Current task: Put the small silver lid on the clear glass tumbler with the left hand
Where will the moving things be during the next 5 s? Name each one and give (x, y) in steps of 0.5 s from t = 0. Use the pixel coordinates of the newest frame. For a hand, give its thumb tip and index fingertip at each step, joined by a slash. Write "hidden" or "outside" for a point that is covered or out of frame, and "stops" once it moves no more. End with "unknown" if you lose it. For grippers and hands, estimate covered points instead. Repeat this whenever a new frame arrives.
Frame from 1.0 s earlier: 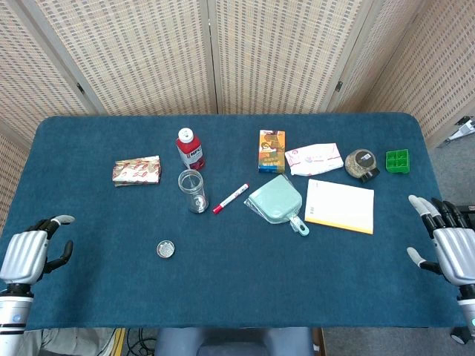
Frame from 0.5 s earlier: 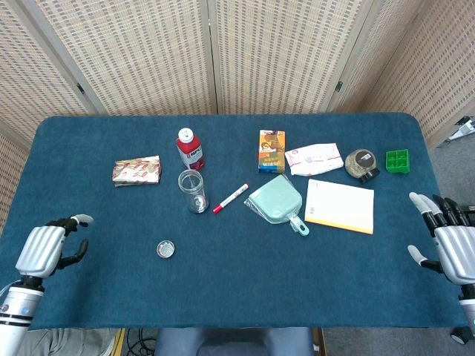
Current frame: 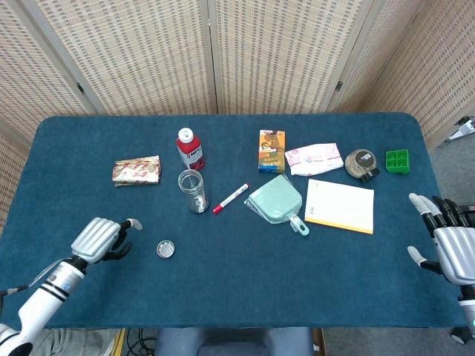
small silver lid: (165, 249) (165, 249) (165, 249) (165, 249) (165, 250) (165, 251) (157, 231) (158, 202) (174, 187) (185, 179) (190, 179)
left robot hand: (131, 244)/(140, 228) (154, 248)/(162, 237) (163, 251)/(168, 241) (165, 253)/(168, 245) (166, 253)/(167, 247) (165, 251)/(165, 246) (157, 231)/(155, 227) (158, 200)/(157, 196) (174, 185)/(171, 181) (185, 178)/(183, 174) (187, 177)/(186, 174)
right robot hand: (410, 248)/(411, 194) (413, 248)/(416, 196) (415, 250)/(418, 197) (418, 251)/(422, 198) (421, 252)/(426, 199) (422, 251)/(427, 198) (419, 251)/(425, 198) (415, 252)/(418, 200) (414, 253)/(416, 200) (417, 253)/(419, 200) (419, 254)/(422, 201)

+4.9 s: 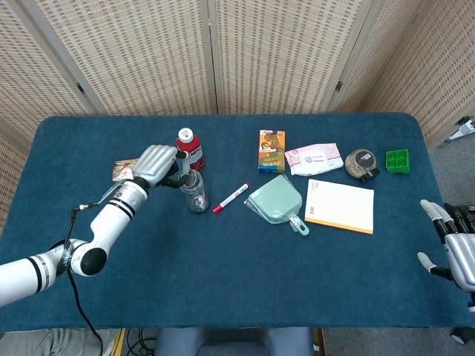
left robot hand: (187, 177)/(186, 173) (189, 181)/(186, 177) (186, 178)/(189, 171) (187, 176)/(182, 179) (188, 176)/(181, 181) (188, 176)/(181, 182) (189, 178)/(184, 181) stops

